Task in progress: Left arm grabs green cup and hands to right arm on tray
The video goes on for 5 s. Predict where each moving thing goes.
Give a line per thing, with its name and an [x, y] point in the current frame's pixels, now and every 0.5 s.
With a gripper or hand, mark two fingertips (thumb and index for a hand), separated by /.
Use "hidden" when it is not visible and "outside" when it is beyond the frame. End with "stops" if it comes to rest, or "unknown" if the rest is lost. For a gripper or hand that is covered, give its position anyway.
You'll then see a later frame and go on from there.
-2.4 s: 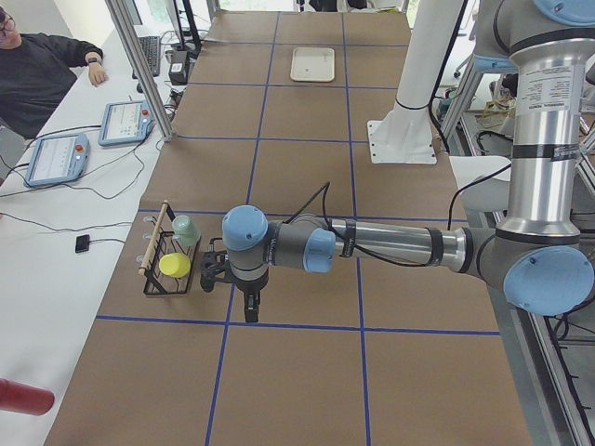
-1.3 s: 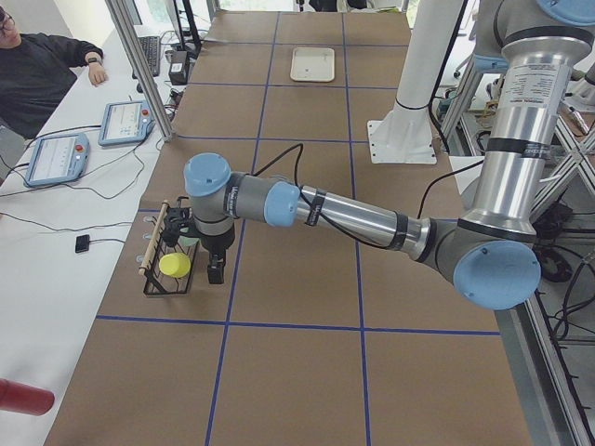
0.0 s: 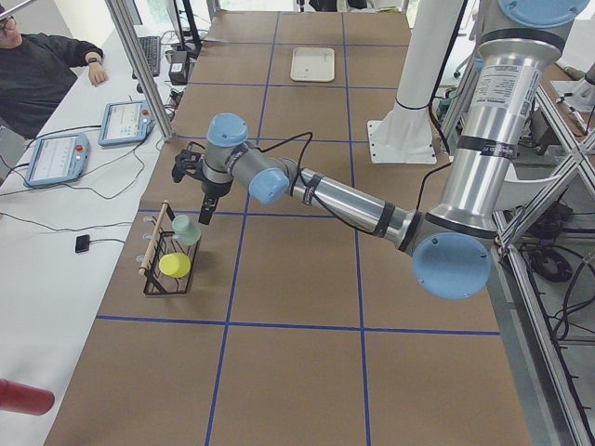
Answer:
robot's left gripper: [205, 223]/[215, 198] [201, 227]/[206, 202] [197, 227]/[201, 204] [198, 230]/[201, 207] [193, 232]/[197, 210] [190, 234]/[193, 212] [187, 235]/[191, 214] [184, 236]/[188, 214] [184, 238]/[187, 216] [181, 240]/[185, 218] [180, 238]/[183, 218]

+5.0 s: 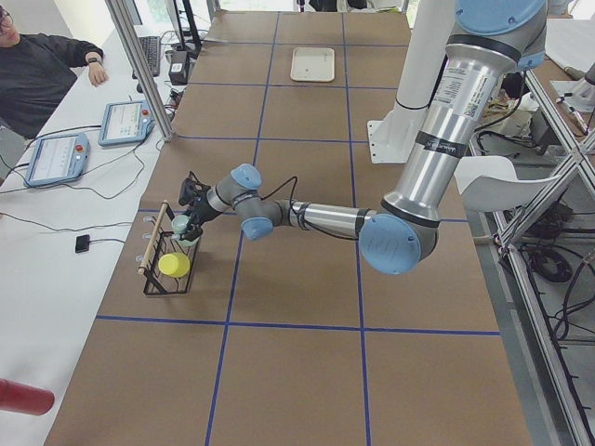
pale green cup: [185, 230] [183, 226] [181, 221] [177, 212] [173, 203] [175, 188] [180, 174] [197, 158] [214, 143] [233, 123] [253, 104]
robot's left gripper: [180, 238]/[183, 218] [179, 236]/[182, 218] [176, 229]/[179, 213] [166, 217]/[170, 201] [166, 208]/[170, 191] [168, 192]/[171, 173] [173, 186]/[173, 166] [188, 178]/[185, 158] [210, 155]/[205, 136] [233, 136]/[225, 118] [256, 114]/[246, 98]
robot's right gripper: [302, 11]/[299, 4] [302, 11]/[299, 4] [302, 11]/[299, 4] [302, 11]/[299, 4] [302, 11]/[299, 4] [296, 9]/[293, 1] [282, 14]/[281, 7] [267, 21]/[267, 16] [257, 27]/[259, 29] [258, 34]/[261, 42] [270, 45]/[269, 56]

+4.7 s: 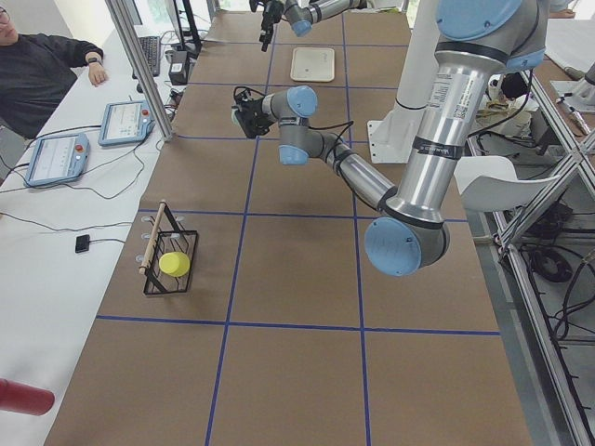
pale green cup: [242, 113] [261, 97] [277, 83] [285, 76] [293, 68] stops
robot's left gripper: [242, 126]/[233, 109] [266, 107]/[255, 92] [286, 92]/[274, 79] [298, 81]/[285, 69] [296, 81]/[282, 70] [294, 82]/[280, 72] [294, 81]/[279, 71] stops
robot's right gripper: [262, 39]/[264, 48] [276, 49]/[274, 62] [286, 51]/[281, 66] [290, 51]/[285, 67] [292, 51]/[286, 67] [294, 54]/[288, 70] [294, 55]/[288, 71] [295, 56]/[289, 72] [294, 56]/[289, 72] stops

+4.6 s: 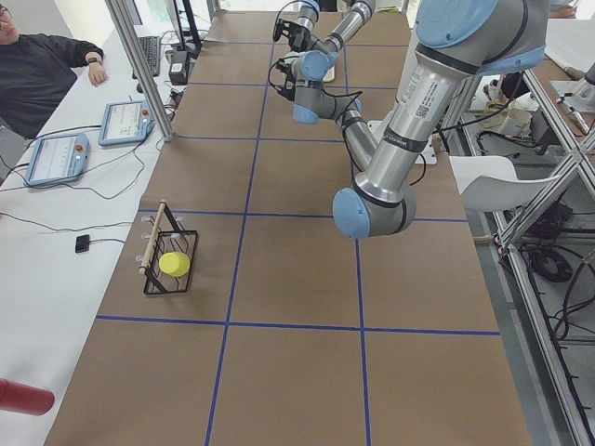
pale green cup: [295, 64] [295, 64] [295, 64] [295, 64] [295, 64] [295, 64] [295, 64] [295, 64] [295, 64] [282, 63] [269, 61]
green-handled reacher stick: hidden hidden hidden hidden hidden [57, 54] [67, 57] stops
hand (with wristwatch) on the right: [91, 80]/[96, 86] [91, 80]/[96, 86] [91, 80]/[96, 86] [88, 79]/[93, 85] [84, 77]/[88, 83] [80, 76]/[84, 81] [72, 88]/[76, 94] stops
hand on the left: outside outside outside outside outside [56, 82]/[66, 92] [61, 87]/[70, 96] [64, 88]/[73, 98] stops
robot's right gripper: [293, 58]/[288, 71] [291, 60]/[288, 71] [290, 63]/[288, 70] [290, 64]/[288, 70] [290, 65]/[288, 70] [289, 66]/[287, 71] [289, 67]/[288, 71] [289, 68]/[288, 70] [288, 69]/[288, 69] [287, 69]/[287, 69] [276, 65]/[276, 65]

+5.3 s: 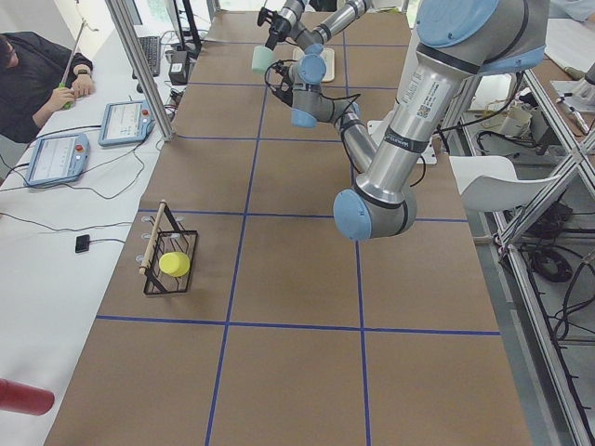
pale green cup: [262, 60] [256, 56] [266, 52] [278, 47] [290, 45] [299, 50] [308, 54] [313, 57] stops
robot's left gripper: [297, 86]/[278, 72] [291, 88]/[278, 66] [272, 97]/[266, 71] [257, 113]/[254, 88] [250, 126]/[250, 103] [242, 144]/[244, 122] [238, 154]/[241, 133] [237, 159]/[240, 137] [234, 162]/[238, 141] [232, 177]/[238, 156] [228, 197]/[236, 177]
robot's right gripper: [263, 57]/[262, 57] [254, 50]/[254, 50] [260, 43]/[260, 43] [271, 40]/[271, 40] [288, 40]/[287, 40] [300, 43]/[300, 43] [308, 46]/[308, 46] [310, 49]/[309, 48] [310, 50]/[306, 45] [308, 42]/[302, 35] [302, 27]/[295, 19]

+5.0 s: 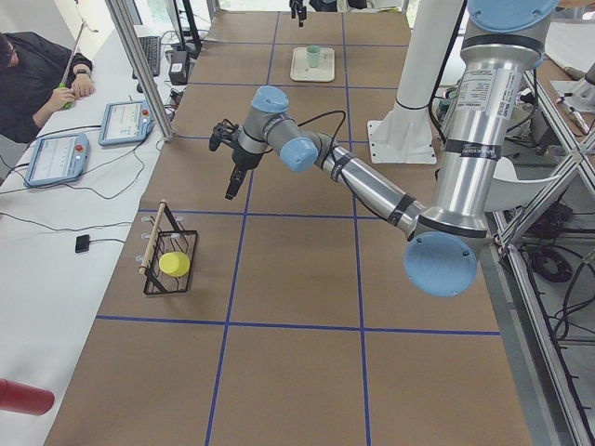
robot's left gripper: [228, 197]/[236, 177] [219, 219]/[231, 199] [212, 266]/[227, 241] [229, 305]/[240, 272] [247, 333]/[255, 297] [251, 319]/[257, 286] [267, 317]/[270, 284] [279, 326]/[282, 293] stops
robot's right gripper: [302, 27]/[295, 19] [294, 6]/outside outside [301, 1]/outside outside [309, 5]/outside [310, 6]/[306, 0] [308, 6]/outside [303, 7]/[301, 1] [302, 12]/[299, 5] [302, 12]/[299, 5]

